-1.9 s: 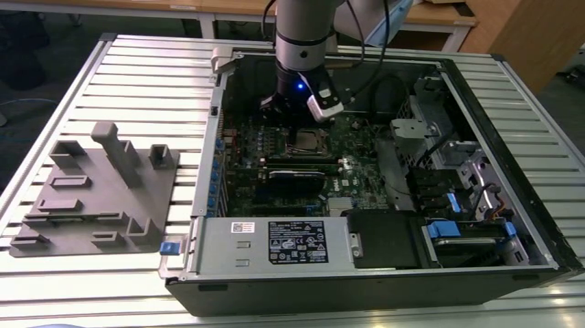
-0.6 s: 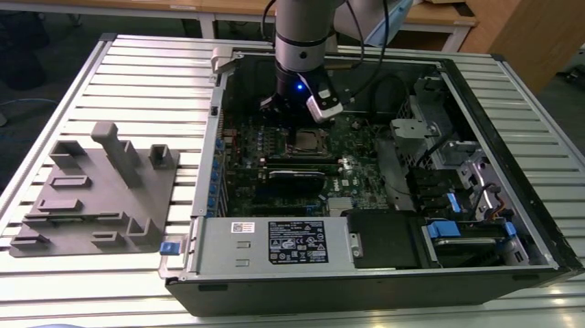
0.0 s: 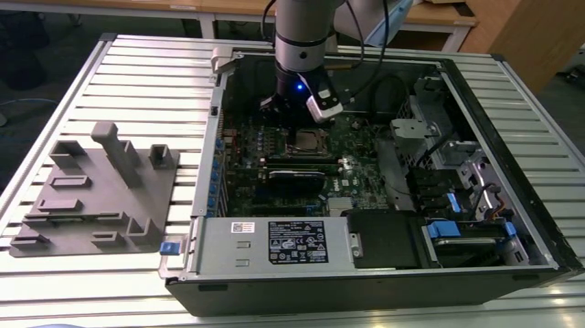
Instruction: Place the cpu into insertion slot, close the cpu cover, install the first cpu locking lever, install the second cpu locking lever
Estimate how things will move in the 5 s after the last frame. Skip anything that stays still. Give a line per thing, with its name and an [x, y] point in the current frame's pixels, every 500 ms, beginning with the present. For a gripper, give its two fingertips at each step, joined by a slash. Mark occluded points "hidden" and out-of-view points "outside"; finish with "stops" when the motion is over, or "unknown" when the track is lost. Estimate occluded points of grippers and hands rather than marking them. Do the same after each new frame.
gripper: [294, 145]/[294, 145] [294, 146]/[294, 146] [294, 146]/[294, 146] [294, 146]/[294, 146] [294, 145]/[294, 145] [294, 145]/[294, 145] [294, 142]/[294, 142] [295, 139]/[294, 139] [296, 139]/[295, 139] [301, 139]/[301, 139] [308, 139]/[308, 139]

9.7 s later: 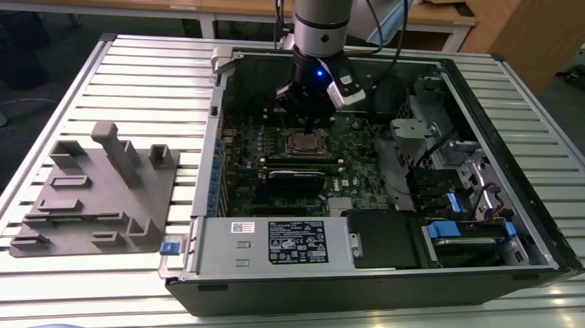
gripper: [309, 137]/[309, 137] [309, 136]/[309, 136] [310, 134]/[310, 134] [310, 134]/[310, 134] [310, 134]/[309, 134] [308, 134]/[307, 134] [308, 133]/[307, 133] [308, 133]/[307, 133] [308, 133]/[307, 133] [304, 133]/[303, 133] [298, 133]/[297, 134]

